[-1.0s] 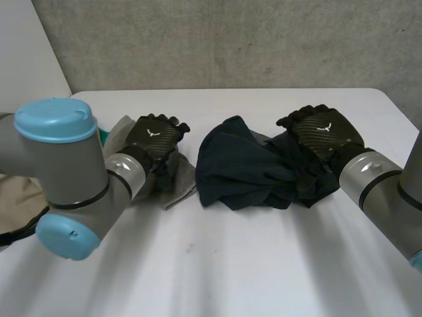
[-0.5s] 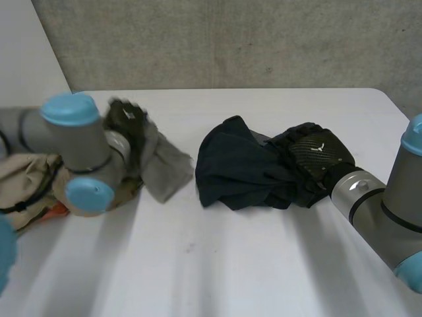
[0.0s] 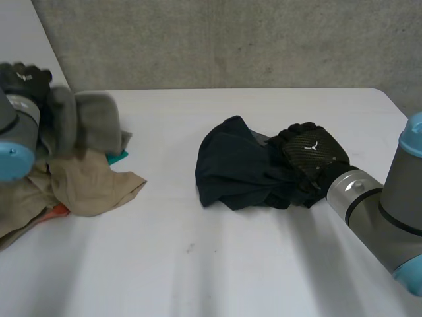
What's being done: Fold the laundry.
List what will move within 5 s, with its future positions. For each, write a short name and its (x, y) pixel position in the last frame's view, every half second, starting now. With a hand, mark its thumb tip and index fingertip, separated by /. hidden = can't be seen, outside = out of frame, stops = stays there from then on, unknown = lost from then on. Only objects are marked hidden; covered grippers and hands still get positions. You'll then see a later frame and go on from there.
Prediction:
black shorts: (263, 168) (263, 168) (256, 166) (246, 214) (243, 237) (243, 238) (236, 230) (227, 192) (218, 174) (209, 164) (202, 149)
gray towel: (74, 124) (51, 135) (51, 138) stops
left black-gloved robot hand: (48, 108)/(51, 77) (159, 167)/(187, 107) (180, 134)/(200, 91) (191, 157)/(211, 129) (152, 175)/(173, 126) (165, 183)/(178, 154) (170, 147)/(185, 128) (160, 109)/(177, 83) (148, 129)/(164, 102) (136, 163)/(150, 137) (127, 190)/(139, 164)
right black-gloved robot hand: (298, 191)/(269, 143) (341, 158)/(306, 104) (335, 182)/(308, 136) (319, 251)/(286, 193) (316, 195)/(281, 135) (281, 181)/(255, 133) (265, 178)/(238, 129) (267, 111)/(251, 81) (270, 128)/(256, 101) (273, 168)/(256, 142) (275, 201)/(256, 174)

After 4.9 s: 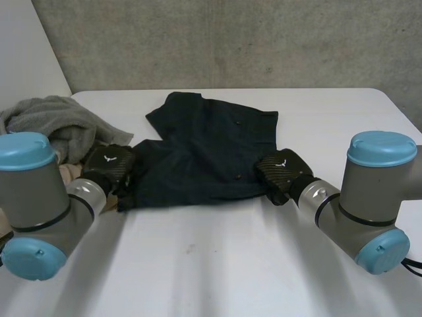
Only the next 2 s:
black shorts: (202, 157) (201, 118) (201, 79) (210, 144) (223, 184)
left black-gloved robot hand: (127, 190)/(139, 164) outside outside (136, 58)/(142, 32) (133, 113)/(141, 65)
right black-gloved robot hand: (275, 201)/(256, 174) outside outside (292, 88)/(283, 59) (297, 136)/(279, 89)

